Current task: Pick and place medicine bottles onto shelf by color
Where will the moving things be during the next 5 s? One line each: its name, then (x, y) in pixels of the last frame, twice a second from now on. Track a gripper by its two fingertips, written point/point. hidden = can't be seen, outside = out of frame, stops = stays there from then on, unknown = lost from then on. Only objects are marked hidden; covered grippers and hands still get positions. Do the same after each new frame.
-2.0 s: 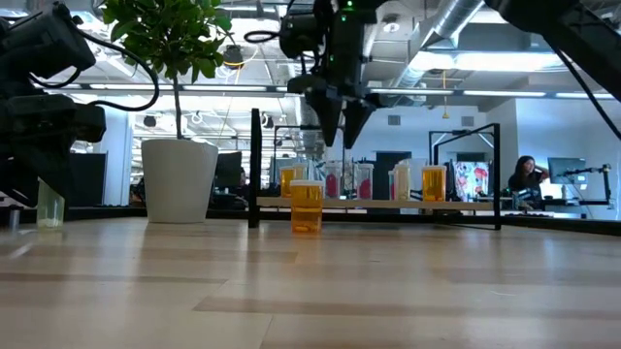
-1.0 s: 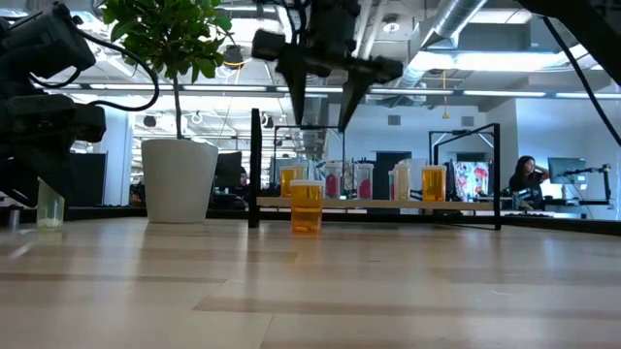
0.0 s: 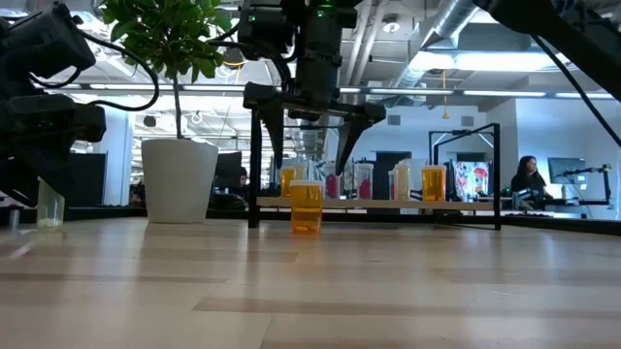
orange pill bottle: (307, 207) (307, 207) (304, 207) (295, 207) (295, 206) (295, 200) (315, 162) (358, 108) (392, 115) (414, 139) (413, 159)
robot's right gripper: (282, 172)/(342, 177) (279, 187)/(337, 193) (281, 187)/(329, 193) (278, 205)/(319, 211) (276, 205)/(317, 211) (279, 201)/(311, 206) (298, 161)/(329, 167) (352, 95)/(381, 100) (384, 108)/(406, 110) (409, 135)/(425, 135) (407, 159)/(418, 159)

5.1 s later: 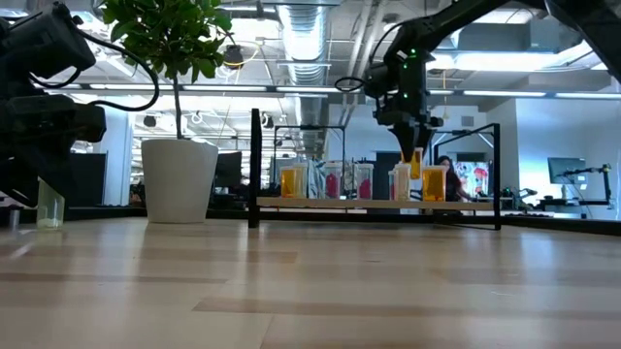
orange pill bottle: (412, 163) (408, 170) (408, 170) (408, 176) (409, 182) stops
robot's right gripper: (407, 161)/(418, 161) (406, 169)/(413, 168) (406, 169)/(411, 168) (406, 174)/(412, 172) (408, 181)/(413, 180) (410, 185)/(414, 183) (408, 185)/(413, 183) (409, 184)/(418, 181) (411, 164)/(422, 164) (398, 110)/(415, 115) (403, 71)/(428, 84)

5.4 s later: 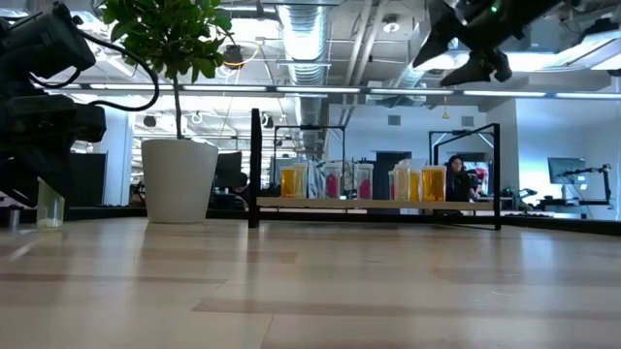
robot's right gripper: (410, 64)/(438, 83) (418, 90)/(454, 108) (426, 102)/(461, 121) (418, 99)/(434, 117) (434, 93)/(441, 114) (448, 68)/(446, 88) (452, 77)/(446, 93) (458, 75)/(450, 92) (459, 111)/(454, 132) (462, 119)/(458, 145) (464, 127)/(460, 152)

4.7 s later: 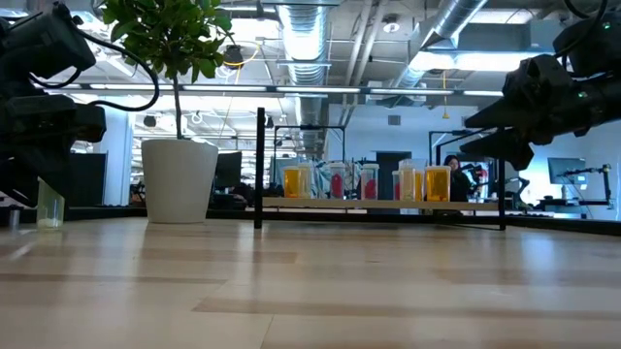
pale yellow pill bottle: (50, 204) (54, 203) (41, 210) (28, 218) (31, 218) (30, 218) (31, 218) (31, 218) (30, 218) (29, 218) (50, 218)
robot's left gripper: (62, 217)/(70, 202) (71, 214)/(77, 200) (75, 213)/(80, 203) (86, 208)/(106, 192) (75, 205)/(113, 180) (92, 166)/(137, 147) (35, 154)/(92, 160) (3, 171)/(58, 180) outside/(45, 197) outside/(44, 230) (15, 230)/(46, 230)

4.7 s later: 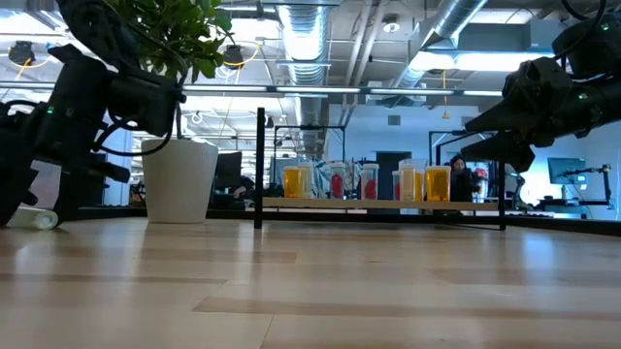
pale yellow pill bottle: (29, 218) (64, 218) (102, 217) (126, 217) (126, 217) (126, 217) (126, 217) (125, 217) (119, 217) (145, 198) (166, 168)
robot's left gripper: outside/(45, 231) (25, 230)/(49, 230) (100, 217)/(122, 215) (114, 213)/(137, 210) (99, 200)/(139, 191) (86, 207)/(131, 197) (98, 219)/(138, 212) (92, 225)/(129, 219) (102, 225)/(115, 223) (137, 207)/(152, 205) (171, 165)/(182, 161)
robot's right gripper: (465, 128)/(461, 153) (466, 133)/(462, 157) (466, 133)/(462, 157) (466, 133)/(462, 157) (467, 136)/(463, 160) (468, 138)/(464, 162) (470, 144)/(467, 167) (472, 150)/(469, 172) stops

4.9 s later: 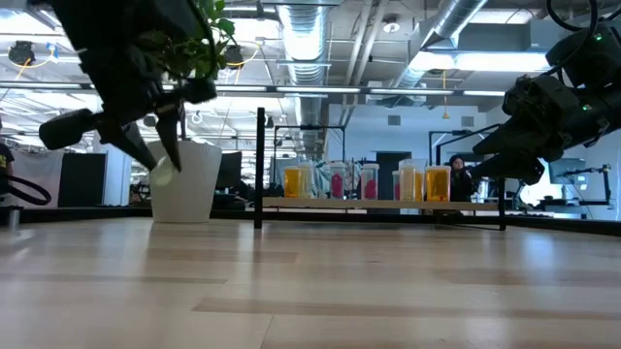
pale yellow pill bottle: (164, 171) (172, 159) (181, 147) (180, 164) (177, 188) (177, 202) (184, 202) (179, 211) (174, 221) stops
robot's left gripper: (163, 177)/(175, 173) (189, 130)/(198, 126) (190, 131)/(199, 126) (187, 178)/(195, 173) (182, 193)/(190, 189) (181, 196)/(191, 191) (175, 184)/(186, 176) (163, 192)/(173, 184) (160, 181)/(174, 167) (134, 163)/(162, 153) (126, 204)/(199, 186)

